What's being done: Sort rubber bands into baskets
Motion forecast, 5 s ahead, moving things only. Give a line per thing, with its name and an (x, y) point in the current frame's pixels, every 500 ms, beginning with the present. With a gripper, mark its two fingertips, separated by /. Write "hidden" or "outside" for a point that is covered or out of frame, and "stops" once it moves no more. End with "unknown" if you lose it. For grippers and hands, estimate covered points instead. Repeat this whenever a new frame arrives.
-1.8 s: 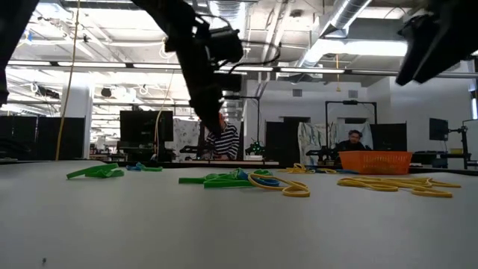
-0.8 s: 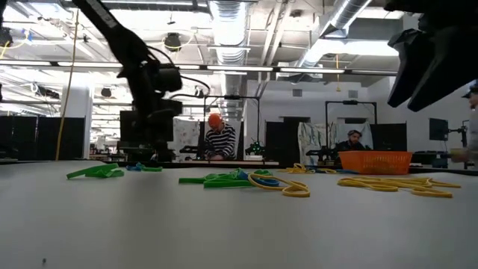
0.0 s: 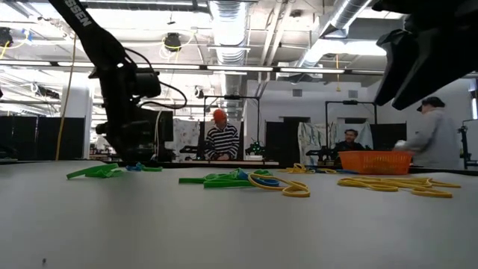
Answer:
blue rubber band: (136, 167) (130, 162) (123, 157) (145, 129) (184, 87) (226, 65) (269, 48) (277, 49) (280, 39) (282, 52) (385, 101)
robot's left gripper: (128, 161)/(134, 162) (125, 169)/(131, 171) (126, 167)/(126, 167) (142, 125)/(142, 125) (196, 79)/(196, 79) (252, 59)/(252, 59) (288, 38)/(288, 38) (287, 41)/(287, 41) (290, 26)/(290, 26) (290, 30)/(290, 30) (268, 84)/(267, 83)
robot's right gripper: (393, 108)/(377, 105) (395, 106)/(378, 103) (396, 105)/(378, 102) (368, 93)/(354, 93) (331, 59)/(320, 66) (286, 56)/(287, 65) (275, 68)/(281, 75) (273, 63)/(278, 70) (269, 62)/(275, 69) (276, 71)/(276, 72) (354, 120)/(354, 120)

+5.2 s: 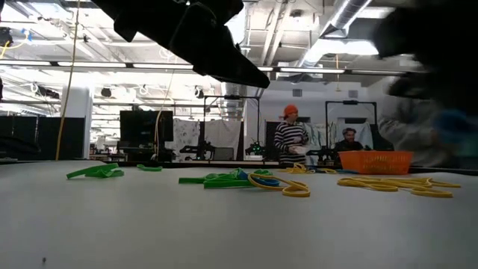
blue rubber band: (258, 179) (258, 179) (258, 179) (258, 179) (258, 179) (258, 179) (258, 179) (257, 179) (257, 177) (256, 175) (264, 160)
green rubber band: (231, 180) (231, 180) (231, 180) (231, 180) (231, 180) (231, 180) (231, 180) (232, 180) (235, 178) (238, 177) (252, 165)
robot's left gripper: (268, 84)/(267, 82) (269, 92)/(267, 91) (278, 96)/(278, 97) (278, 96)/(278, 96) (278, 96)/(278, 96) (270, 109)/(270, 109) (250, 143)/(248, 140) (244, 170)/(247, 167) (253, 184)/(254, 184) (251, 166)/(251, 166) (263, 150)/(263, 150)
robot's right gripper: (466, 139)/(466, 139) outside outside outside outside outside (396, 86)/(383, 90) (386, 102)/(376, 103) (380, 98)/(370, 98) (377, 96)/(368, 97) (348, 87)/(340, 93)

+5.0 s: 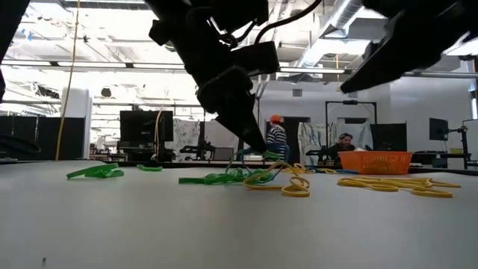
blue rubber band: (264, 160) (265, 160) (266, 160) (266, 160) (268, 153) (278, 120) (374, 97) hidden hidden hidden hidden
green rubber band: (252, 165) (253, 165) (253, 165) (252, 165) (253, 167) (253, 175) stops
robot's left gripper: (263, 150)/(263, 150) (265, 149)/(265, 149) (265, 148)/(265, 148) (264, 149)/(264, 149) (263, 150)/(263, 150) (258, 146)/(258, 149) (251, 138)/(251, 141) (259, 134)/(260, 136) (266, 133)/(267, 135) stops
robot's right gripper: (348, 87)/(340, 93) (323, 108)/(321, 116) (292, 135)/(292, 141) (275, 155)/(276, 158) (277, 152)/(277, 152) (281, 114)/(281, 114) (363, 88)/(363, 88) outside outside outside outside

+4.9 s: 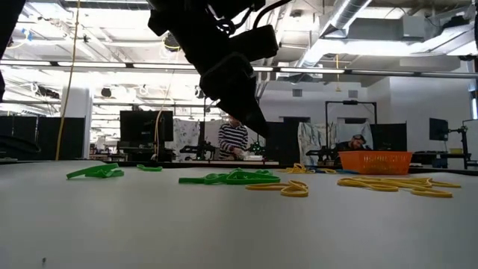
robot's left gripper: (267, 132)/(267, 135) (265, 134)/(266, 137) (264, 130)/(266, 135) (288, 105)/(293, 109) (269, 140)/(272, 142) (247, 168)/(248, 171) (247, 172)/(247, 175) (246, 172)/(246, 175) (246, 172)/(247, 175) (246, 172)/(248, 174) (248, 170)/(250, 171)
robot's right gripper: outside outside outside/(473, 116) (389, 99)/(389, 101) (341, 116)/(343, 117) (296, 150)/(301, 150) (266, 177)/(271, 177) (265, 176)/(265, 176) (279, 113)/(279, 113) (315, 48)/(315, 49) (425, 28)/(424, 29)

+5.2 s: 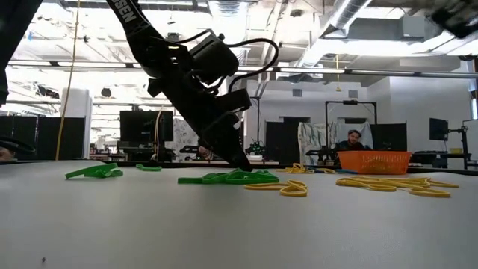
blue rubber band: hidden hidden hidden hidden hidden hidden hidden hidden hidden (459, 91) (417, 94)
robot's right gripper: outside outside outside outside outside outside outside outside outside (447, 75)/(444, 77) (415, 79)/(413, 80)

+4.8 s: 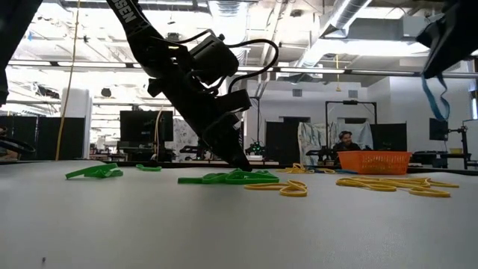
blue rubber band: (436, 97) (388, 88) (352, 91) (349, 95) (346, 99) (344, 101) (342, 103) (343, 109) (351, 117) (390, 123) hidden
robot's right gripper: (426, 77)/(423, 78) (381, 69)/(379, 70) (349, 74)/(348, 75) (339, 84)/(339, 84) (339, 85)/(340, 85) (341, 86)/(342, 87) (338, 90)/(339, 90) (339, 94)/(340, 94) (348, 104)/(349, 103) (380, 115)/(381, 116) outside

